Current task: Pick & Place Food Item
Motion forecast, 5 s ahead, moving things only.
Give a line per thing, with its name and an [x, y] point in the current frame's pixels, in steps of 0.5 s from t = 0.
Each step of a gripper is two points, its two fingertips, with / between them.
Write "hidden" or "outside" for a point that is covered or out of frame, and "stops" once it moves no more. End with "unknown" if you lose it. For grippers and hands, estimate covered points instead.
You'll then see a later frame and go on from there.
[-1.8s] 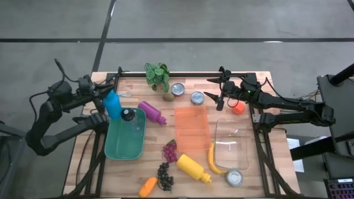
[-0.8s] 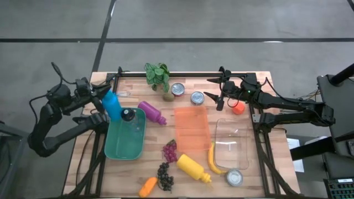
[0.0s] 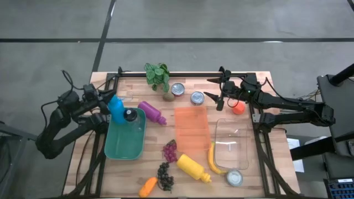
blue bottle: [117, 109] [119, 110] [122, 109] [127, 109] stops
green plastic bin: [125, 134] [125, 134] [125, 133] [127, 129] stops
robot's left gripper: [116, 90]/[116, 91] [118, 90]/[118, 91] [121, 90]/[122, 91] [126, 90]/[127, 91] [128, 90]/[128, 91] [128, 91]/[129, 92] [127, 90]/[130, 94] [125, 88]/[128, 93] [117, 82]/[119, 87] [126, 71]/[129, 77] [146, 72]/[147, 79]

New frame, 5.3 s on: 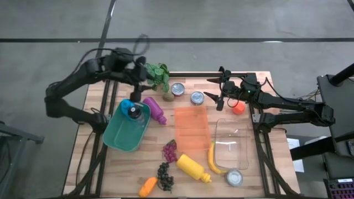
robot's left gripper: [156, 81]/[155, 89] [168, 101]/[165, 107] [170, 111]/[167, 116] [171, 117]/[168, 122] [169, 122]/[166, 127] [168, 124]/[165, 129] [168, 123]/[165, 128] [169, 122]/[166, 127] [168, 123]/[165, 128] [171, 115]/[168, 120] [168, 112]/[164, 117]

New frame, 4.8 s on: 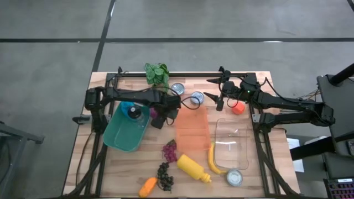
purple bottle: [154, 108] [153, 108] [154, 108] [154, 109] [154, 109] [154, 109] [155, 109] [159, 112] [162, 116] [164, 121] [165, 124]
robot's left gripper: [167, 112]/[164, 117] [166, 113]/[162, 117] [166, 107]/[165, 113] [163, 104]/[165, 110] [155, 90]/[158, 95] [148, 92]/[152, 96] [148, 96]/[152, 99] [154, 99]/[156, 102] [158, 107]/[160, 111] [160, 114]/[161, 119] [160, 121]/[161, 126]

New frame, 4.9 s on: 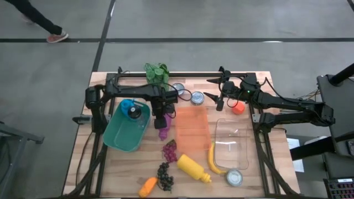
robot's left gripper: [160, 120]/[161, 125] [160, 125]/[160, 130] [160, 122]/[160, 127] [172, 114]/[173, 120] [161, 115]/[165, 120] [152, 136]/[158, 139] [166, 137]/[172, 138] [167, 140]/[175, 139] [161, 142]/[168, 141] stops

